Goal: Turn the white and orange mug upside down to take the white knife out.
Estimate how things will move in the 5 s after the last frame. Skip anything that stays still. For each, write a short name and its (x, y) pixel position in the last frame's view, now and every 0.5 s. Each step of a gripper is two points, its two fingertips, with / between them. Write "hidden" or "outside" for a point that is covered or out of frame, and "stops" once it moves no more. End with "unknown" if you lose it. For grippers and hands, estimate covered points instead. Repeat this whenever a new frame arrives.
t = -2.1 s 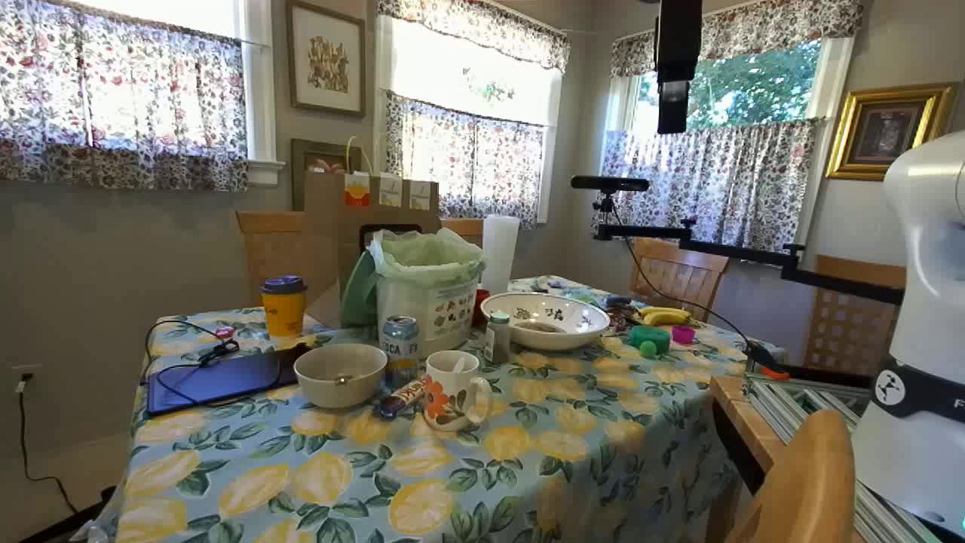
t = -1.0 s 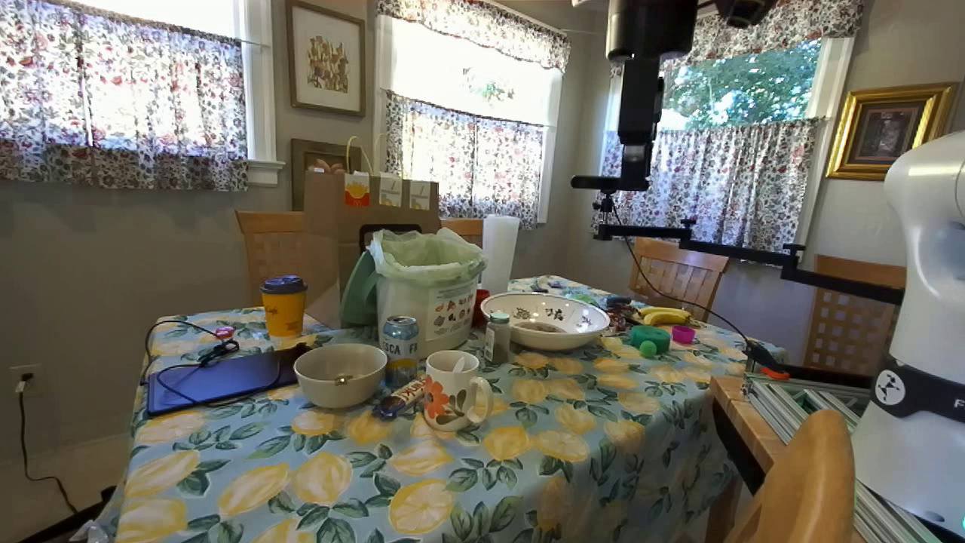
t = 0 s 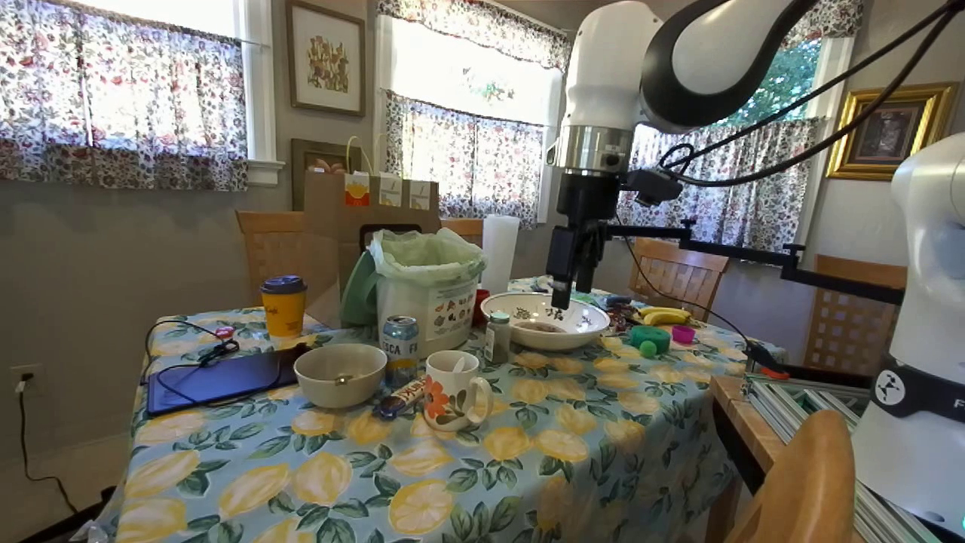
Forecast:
white and orange floral mug: (454, 389) (454, 389) (454, 389) (454, 389) (454, 389) (454, 389) (454, 389) (454, 389) (454, 389) (457, 384) (470, 361)
white plastic knife: (451, 386) (451, 386) (451, 386) (451, 386) (451, 386) (451, 386) (451, 386) (451, 386) (451, 386) (455, 381) (467, 359)
gripper: (582, 292)/(561, 307) (581, 306)/(560, 323) (580, 308)/(559, 325) (565, 321)/(541, 338) (556, 349)/(530, 367) (542, 366)/(513, 384) (518, 377)/(483, 396) (508, 379)/(473, 399) (497, 397)/(482, 406) (493, 400)/(485, 405) (504, 368)/(495, 373)

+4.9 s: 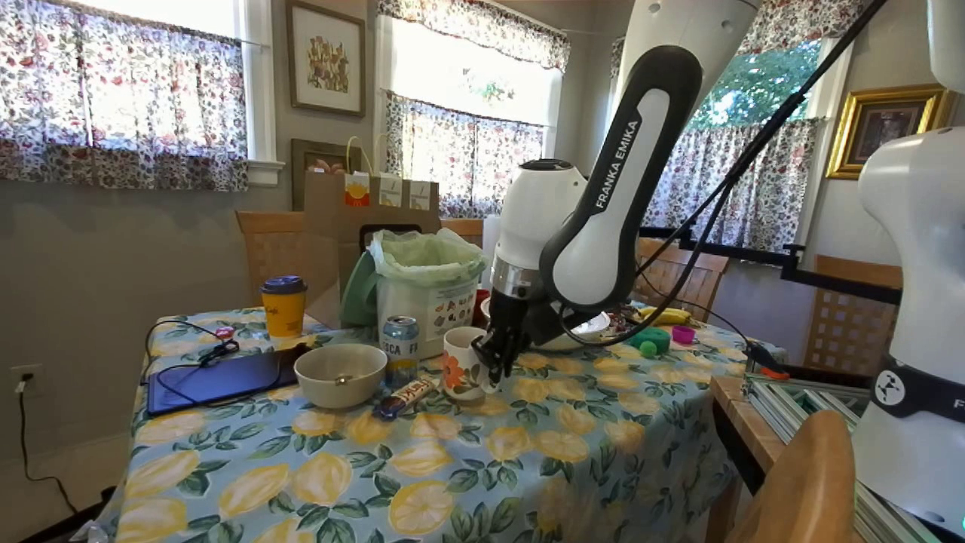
white and orange floral mug: (469, 363) (477, 345) (485, 326) (491, 305) (485, 277) (481, 259) (482, 257) (483, 258) (484, 259) (486, 261) (495, 243)
gripper: (503, 374)/(495, 378) (511, 352)/(503, 358) (525, 337)/(517, 344) (529, 320)/(520, 327) (518, 294)/(510, 301) (515, 280)/(506, 287) (516, 280)/(507, 287) (517, 280)/(509, 287) (517, 282)/(509, 289) (518, 284)/(510, 291) (544, 269)/(537, 277)

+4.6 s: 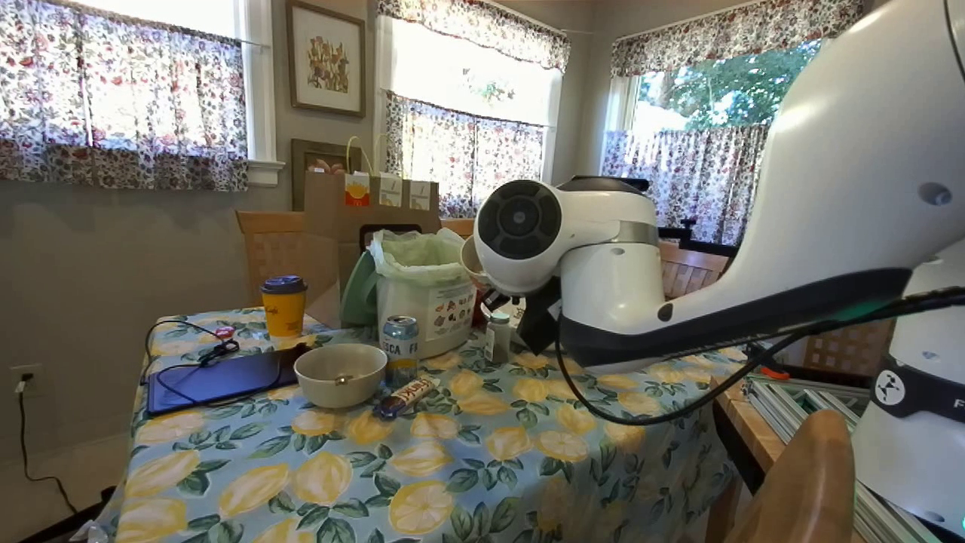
white and orange floral mug: (487, 261) (497, 238) (507, 216) (496, 204) (482, 225) (475, 244) (470, 257) (471, 274) (477, 296) (482, 316) (483, 330)
white plastic knife: hidden hidden hidden (469, 288) (475, 456) stops
gripper: (523, 283)/(515, 291) (547, 264)/(540, 273) (552, 230)/(546, 239) (539, 215)/(533, 225) (526, 231)/(521, 240) (516, 263)/(509, 271) (506, 280)/(497, 287) (507, 293)/(498, 301) (521, 313)/(513, 321) (524, 332)/(515, 340) (526, 349)/(518, 356)

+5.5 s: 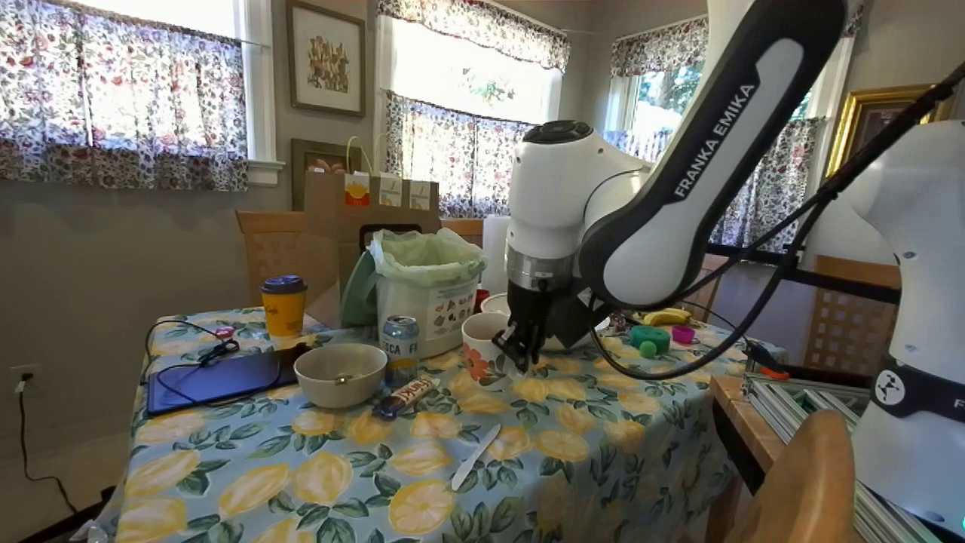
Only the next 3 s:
white and orange floral mug: (487, 348) (483, 364) (477, 372) (472, 376) (471, 380) stops
gripper: (531, 361)/(522, 368) (527, 373)/(518, 378) (510, 377)/(500, 379) (504, 386)/(494, 388) (510, 396)/(498, 401) (528, 375)/(494, 388) (547, 318)/(507, 325)

